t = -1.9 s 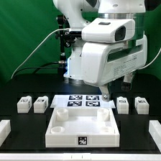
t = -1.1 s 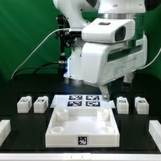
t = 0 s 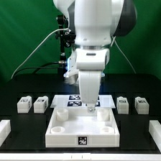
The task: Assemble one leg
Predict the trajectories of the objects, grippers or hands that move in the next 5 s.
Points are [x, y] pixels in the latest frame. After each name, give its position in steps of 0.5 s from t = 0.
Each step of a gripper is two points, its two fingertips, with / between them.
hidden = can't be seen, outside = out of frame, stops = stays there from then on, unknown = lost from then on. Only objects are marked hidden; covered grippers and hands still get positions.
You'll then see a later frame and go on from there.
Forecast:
white square tabletop: [83, 127] [83, 127] [82, 126] [93, 129] [105, 133] [115, 136] [121, 138] [123, 138] stops
gripper: [92, 111]/[93, 101] [76, 120]/[78, 111] [76, 116]/[77, 114] [76, 116]/[77, 115] [82, 117]/[82, 117] [105, 126]/[105, 125] [109, 127]/[109, 126] [109, 131]/[109, 124] [109, 133]/[108, 122] [109, 133]/[108, 122] [120, 114]/[128, 106]

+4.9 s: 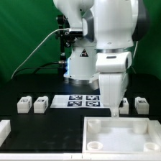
white table leg with tags: [142, 105] [142, 105] [142, 105] [142, 105] [143, 105] [144, 105] [145, 105] [145, 104] [141, 94] [137, 82] [147, 84]
gripper: [116, 118]/[119, 109] [137, 105]/[157, 100] [135, 104]/[159, 101] [134, 100]/[157, 99] [137, 101]/[159, 100] [135, 105]/[157, 105] [141, 106]/[151, 106] [141, 106]/[151, 106] [136, 94]/[147, 92] [131, 80]/[143, 79] [141, 72]/[155, 70]

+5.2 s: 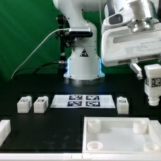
white table leg with tags: [154, 84] [154, 85] [155, 97] [156, 109] [155, 117] [155, 125] [154, 128] [154, 128] [154, 128] [153, 128] [150, 128]
gripper: [147, 78]/[160, 76] [147, 78]/outside [146, 81]/outside [147, 103]/outside [145, 118]/[159, 116] [146, 123]/[160, 121] [138, 126]/outside [136, 127]/outside [136, 124]/outside [140, 119]/outside [130, 131]/outside

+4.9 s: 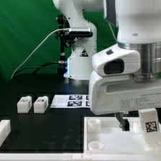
white table leg with tags: [150, 128] [151, 129] [152, 129] [152, 130] [153, 130] [154, 130] [154, 130] [154, 130] [153, 130] [154, 131] [155, 131]
gripper: [129, 130]/outside [138, 130]/[154, 128] [139, 130]/[155, 129] [141, 128]/[155, 133] [142, 126]/[153, 135] [139, 121]/outside [136, 125]/outside [142, 126]/outside [145, 125]/[158, 130] [152, 124]/[153, 132] [146, 122]/outside

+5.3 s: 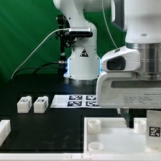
white table leg with tags: [155, 131] [151, 131] [153, 131] [154, 132] stops
gripper: [134, 128]/outside [139, 128]/[159, 129] [146, 127]/[154, 133] [155, 127]/[153, 134] [150, 123]/outside [140, 125]/outside [153, 126]/outside [158, 127]/[156, 135] [147, 125]/outside [134, 127]/outside [144, 127]/[158, 131]

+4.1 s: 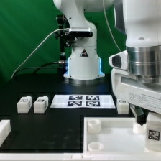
gripper: [144, 125]/outside [137, 128]/outside [143, 126]/[157, 131] [152, 123]/[152, 130] [152, 119]/[160, 135] [146, 121]/outside [138, 127]/outside [148, 126]/[159, 132] [155, 124]/[152, 132] [156, 120]/[160, 136] [144, 122]/outside

